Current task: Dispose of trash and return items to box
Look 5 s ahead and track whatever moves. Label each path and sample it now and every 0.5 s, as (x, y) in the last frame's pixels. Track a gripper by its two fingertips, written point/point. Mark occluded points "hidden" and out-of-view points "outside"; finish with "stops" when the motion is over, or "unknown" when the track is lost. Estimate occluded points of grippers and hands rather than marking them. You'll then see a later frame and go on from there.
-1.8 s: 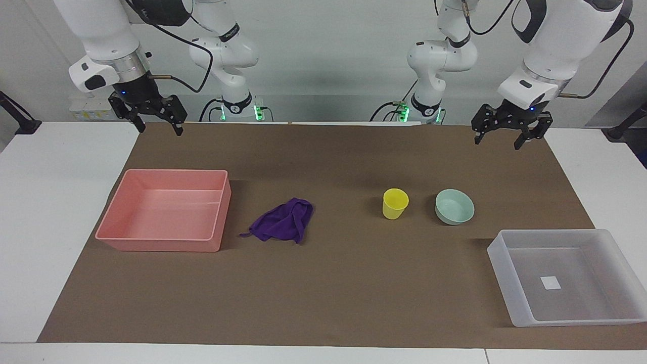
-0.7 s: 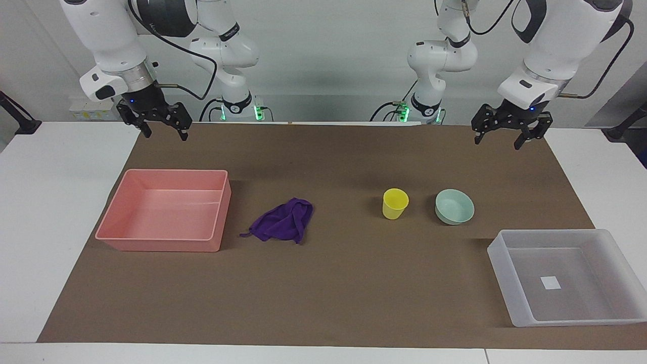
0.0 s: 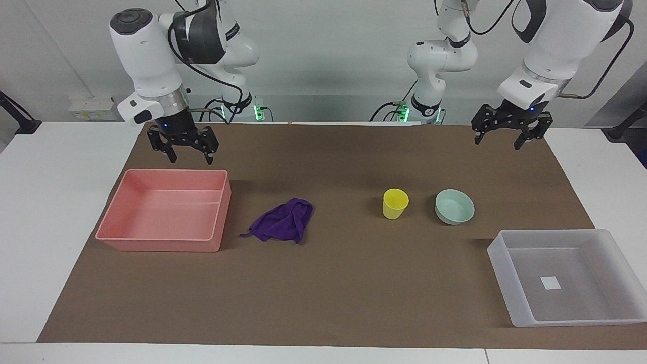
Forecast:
purple cloth: (281, 220) (281, 220) (281, 220) (281, 220) (277, 223) (270, 213) (230, 203) (185, 201) (168, 207) (173, 210) (174, 219)
robot's left gripper: (479, 141)/(516, 146) (479, 141)/(516, 146) (479, 141)/(516, 146) (479, 141)/(516, 146) (479, 141)/(516, 146) (469, 142)/(505, 147) (465, 175)/(498, 179) (468, 210)/(498, 212) (457, 224)/(485, 226) (461, 218)/(475, 219) (469, 212)/(470, 212)
robot's right gripper: (175, 160)/(209, 161) (222, 195)/(254, 197) (266, 218)/(295, 217) (274, 222)/(301, 219) (281, 223)/(290, 223) (281, 217)/(284, 217) (231, 195)/(235, 195) (174, 200)/(178, 199) (169, 207)/(173, 207) (168, 210)/(180, 210) (159, 208)/(189, 208)

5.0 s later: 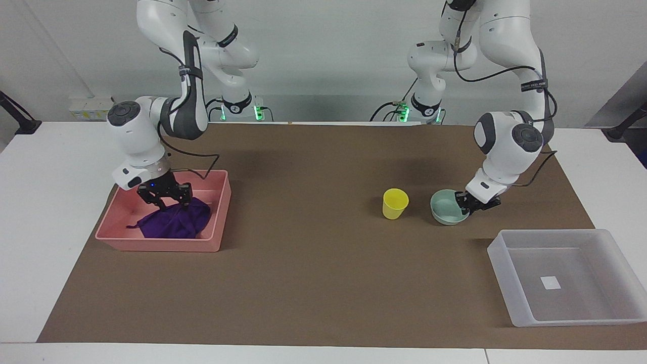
mint green bowl: (450, 206) (488, 216) (524, 227) (549, 245) (569, 275) (560, 280) (555, 282) stops
robot's left gripper: (470, 212)/(471, 212) (492, 208)/(493, 208) (550, 227)/(551, 227) (589, 262)/(589, 262) (583, 274)/(583, 274) (575, 277)/(575, 277) (572, 275)/(589, 270) (533, 240)/(564, 238) (444, 204)/(474, 204) (409, 207)/(436, 207) (393, 205)/(418, 207)
robot's right gripper: (160, 208)/(189, 208) (161, 199)/(192, 200) (139, 163)/(172, 165) (125, 132)/(160, 136) (130, 132)/(165, 136) stops

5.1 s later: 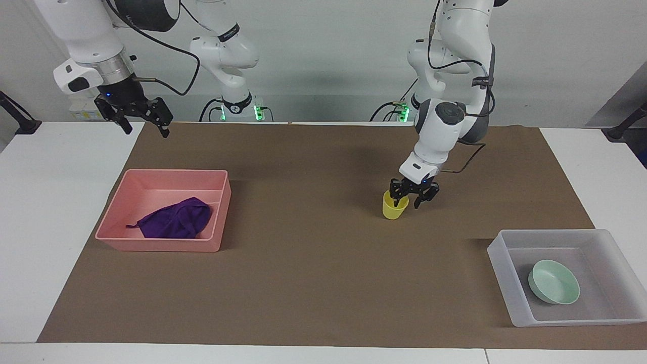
yellow cup: (395, 203) (402, 208) (440, 217) (525, 242) (562, 265) (568, 273) (567, 277) (562, 279) stops
robot's left gripper: (395, 206)/(416, 208) (411, 211)/(412, 211) (465, 221)/(466, 221) (539, 242)/(540, 242) (578, 265)/(579, 264) (582, 273)/(583, 272) (576, 277)/(577, 277) (563, 277)/(577, 274) (561, 265)/(592, 262) (518, 215)/(555, 217) (482, 169)/(518, 171)

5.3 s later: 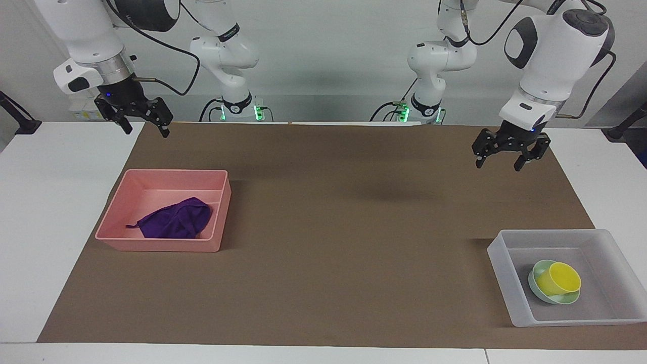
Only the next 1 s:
robot's left gripper: (486, 155)/(522, 157) (491, 151)/(528, 153) (500, 147)/(536, 148)

